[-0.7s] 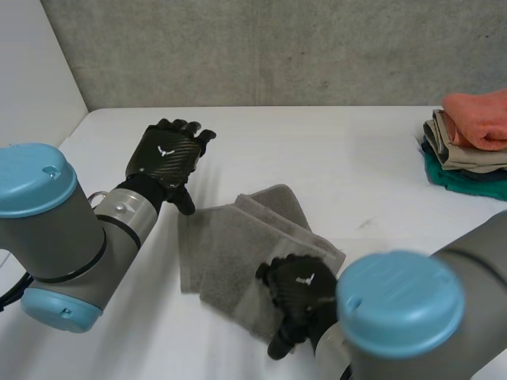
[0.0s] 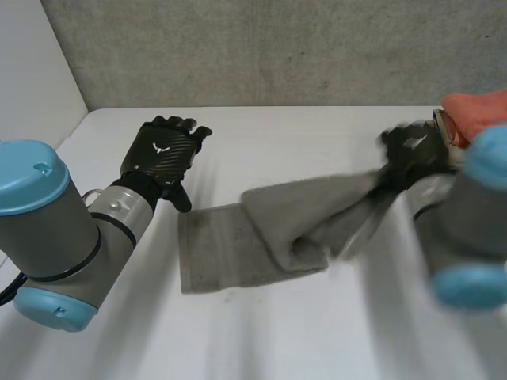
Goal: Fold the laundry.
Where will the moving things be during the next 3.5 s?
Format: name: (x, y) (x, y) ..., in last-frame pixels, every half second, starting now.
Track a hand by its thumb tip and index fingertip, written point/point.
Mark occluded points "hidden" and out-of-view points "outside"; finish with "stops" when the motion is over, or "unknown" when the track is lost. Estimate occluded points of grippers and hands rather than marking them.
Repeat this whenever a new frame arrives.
gray towel: (279, 230) (281, 223) (282, 216) (296, 213) (343, 228) (329, 231) (315, 233) (303, 235)
left robot hand: (185, 209)/(210, 132) (173, 200)/(192, 147) (162, 191)/(174, 161) (150, 193)/(162, 172) (147, 230)/(176, 167) (174, 225)/(203, 157) (201, 220)/(229, 147) (223, 215)/(250, 139)
right robot hand: (378, 190)/(382, 170) (396, 191)/(396, 174) (415, 192)/(410, 177) (429, 192)/(421, 180) outside outside outside (377, 240)/(369, 222)

